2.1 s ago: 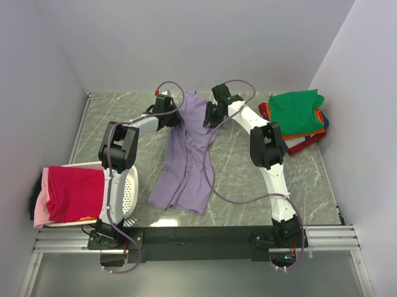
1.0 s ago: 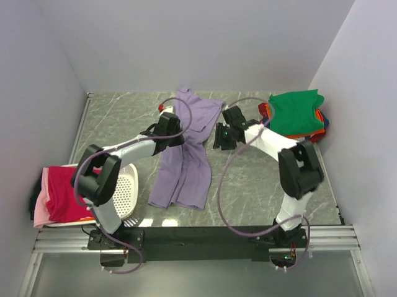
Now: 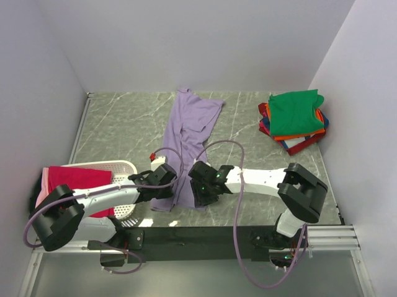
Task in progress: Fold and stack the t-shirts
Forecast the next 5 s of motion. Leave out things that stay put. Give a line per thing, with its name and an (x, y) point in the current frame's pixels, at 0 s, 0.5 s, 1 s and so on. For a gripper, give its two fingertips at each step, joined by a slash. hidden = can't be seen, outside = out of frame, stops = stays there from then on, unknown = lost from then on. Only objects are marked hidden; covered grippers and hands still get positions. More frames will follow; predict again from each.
lavender t-shirt: (187, 150) (190, 156) (192, 161) stops
robot's left gripper: (167, 193)/(171, 192) (177, 202)/(181, 202) (177, 207)/(182, 206) (172, 200)/(177, 199) (171, 202)/(175, 201) (170, 205)/(174, 204) (170, 204)/(174, 203) (169, 207)/(173, 206) (172, 209)/(177, 208) (178, 215)/(183, 215) (181, 217)/(186, 217)
robot's right gripper: (196, 205)/(204, 204) (205, 210)/(205, 210) (221, 214)/(225, 212) (196, 210)/(203, 207) (194, 213)/(200, 211) (197, 215)/(201, 214) (202, 215)/(202, 215) (198, 216)/(198, 216) (194, 220)/(201, 217) (215, 207)/(228, 206) (215, 205)/(227, 204)

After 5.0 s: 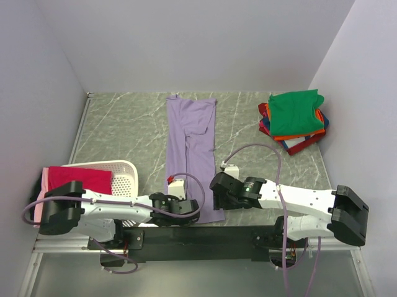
robot's left gripper: (180, 217)/(186, 217) (177, 219)/(183, 219) (180, 220)/(183, 220) (180, 219)/(180, 219) (188, 213)/(188, 213) (186, 216)/(192, 216) (165, 220)/(172, 219) (160, 224)/(167, 222) (161, 223)/(168, 221) (167, 221)/(168, 221) (170, 224)/(170, 224)
robot's right gripper: (215, 205)/(227, 204) (215, 204)/(227, 204) (214, 204)/(227, 204) (214, 204)/(227, 203) (215, 204)/(228, 203) (216, 205)/(229, 205) (213, 212)/(226, 210) (211, 215)/(223, 214) (211, 217)/(223, 216) (212, 218)/(220, 217) (218, 221)/(218, 221)

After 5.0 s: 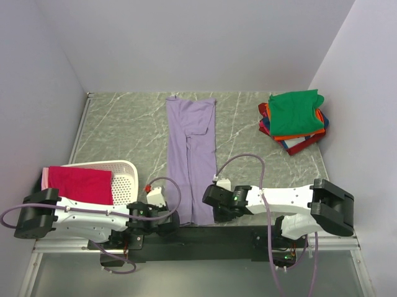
lavender t-shirt: (192, 162) (193, 168) (193, 164) (193, 155) (193, 147) (193, 143) stops
robot's left gripper: (170, 224)/(170, 224) (170, 232)/(170, 232) (175, 215)/(175, 215) (172, 189)/(172, 189) (169, 161)/(169, 161) (171, 145)/(171, 145) (170, 143)/(171, 143) (166, 130)/(171, 129) (179, 155)/(183, 154) (190, 163)/(195, 162) (186, 167)/(191, 166)
robot's right gripper: (217, 221)/(217, 221) (222, 226)/(222, 226) (218, 211)/(218, 211) (212, 185)/(212, 185) (212, 164)/(212, 164) (215, 151)/(215, 151) (213, 145)/(213, 145) (209, 136)/(219, 135) (194, 151)/(202, 150) (195, 150)/(203, 149) (208, 133)/(217, 133)

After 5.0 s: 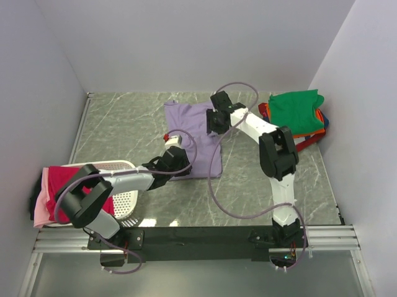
lavender t-shirt: (193, 141) (193, 141) (193, 141) (193, 141) (193, 141) (191, 144) (194, 156) (198, 168) (201, 180) (202, 175) (202, 174)
robot's left gripper: (186, 167)/(191, 166) (168, 171)/(174, 170) (163, 177)/(169, 175) (167, 177)/(173, 175) (170, 176)/(171, 176) (170, 180)/(170, 180) (175, 198)/(175, 198) (176, 208)/(176, 208) (175, 206)/(175, 206) (174, 191)/(174, 191) (171, 170)/(171, 170)
robot's right gripper: (208, 133)/(217, 133) (217, 157)/(228, 157) (212, 168)/(223, 168) (211, 174)/(221, 174) (212, 175)/(219, 176) (216, 178)/(216, 178) (222, 192)/(222, 192) (231, 205)/(231, 205) (236, 202)/(236, 202) (232, 176)/(232, 176) (224, 164)/(224, 164)

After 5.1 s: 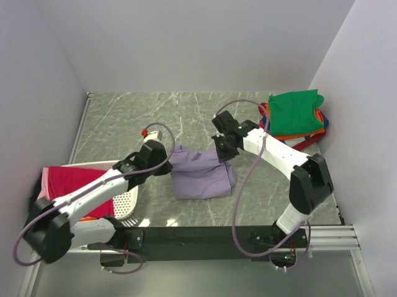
lavender t-shirt: (202, 174) (202, 168) (202, 165) (202, 165) (203, 165) (203, 163) (203, 162) (203, 162) (203, 162) (204, 161) (212, 152)
robot's left gripper: (171, 166)/(171, 166) (172, 152)/(172, 152) (171, 137)/(177, 136) (172, 133)/(179, 132) (180, 156)/(186, 156) (182, 145)/(188, 144) (179, 145)/(185, 145) (177, 162)/(183, 161) (180, 162)/(186, 162) (185, 163)/(190, 163) (181, 166)/(187, 165)
robot's right gripper: (222, 161)/(222, 161) (219, 151)/(219, 151) (217, 146)/(227, 145) (212, 143)/(223, 142) (197, 155)/(208, 154) (203, 148)/(214, 149) (219, 146)/(231, 148) (222, 164)/(233, 168) (218, 163)/(228, 168) (203, 164)/(211, 168) (219, 157)/(219, 157)

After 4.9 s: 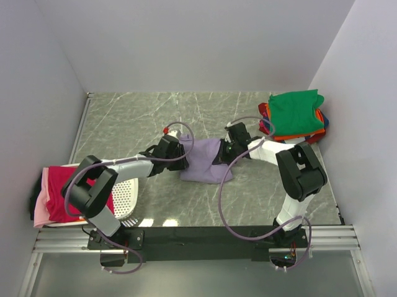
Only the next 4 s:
lavender t-shirt: (205, 160) (231, 130) (260, 107) (283, 92) (294, 99) (297, 102) stops
robot's left gripper: (183, 166)/(188, 165) (177, 169)/(183, 168) (175, 172)/(181, 171) (175, 173)/(181, 172) (175, 172)/(181, 172) (174, 173)/(180, 172) (173, 164)/(180, 164) (169, 151)/(176, 151) (163, 147)/(170, 146)
robot's right gripper: (215, 163)/(215, 163) (234, 126)/(236, 126) (265, 97)/(266, 97) (291, 91)/(293, 91) (304, 100)/(306, 100) (308, 99)/(326, 103) (317, 102)/(338, 112) (263, 124)/(283, 129) (233, 147)/(251, 148)

